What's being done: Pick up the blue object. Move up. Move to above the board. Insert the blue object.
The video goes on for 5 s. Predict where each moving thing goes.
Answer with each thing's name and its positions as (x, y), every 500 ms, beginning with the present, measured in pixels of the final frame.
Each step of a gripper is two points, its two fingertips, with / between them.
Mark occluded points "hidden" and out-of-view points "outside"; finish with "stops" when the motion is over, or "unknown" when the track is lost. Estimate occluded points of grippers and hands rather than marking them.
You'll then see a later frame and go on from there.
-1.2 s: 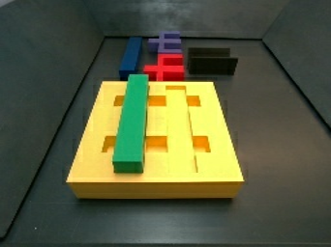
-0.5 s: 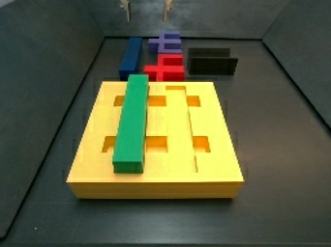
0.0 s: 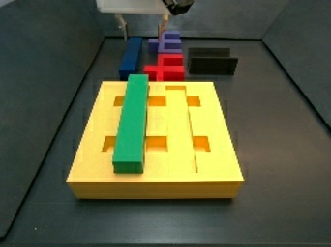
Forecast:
blue rectangular bar: (131, 57) (131, 57) (128, 57) (128, 57) (129, 57) (129, 55) (128, 41) hidden hidden hidden hidden
robot gripper: (126, 41)/(159, 42) (118, 49)/(150, 50) (120, 54)/(139, 55) (121, 55)/(137, 55) (121, 54)/(138, 54) (122, 52)/(139, 52) (120, 37)/(137, 38) outside outside outside outside

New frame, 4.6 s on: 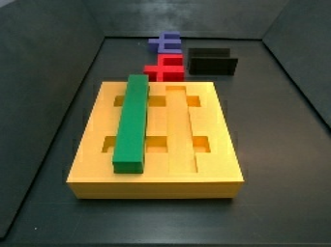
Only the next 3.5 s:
blue rectangular bar: hidden hidden hidden (179, 29) (193, 75) (180, 104) (180, 111) (179, 117)
robot gripper: outside outside outside (160, 19)/(197, 20) (176, 68)/(208, 69) (164, 99)/(194, 98) (164, 106)/(193, 105) (164, 112)/(192, 112)

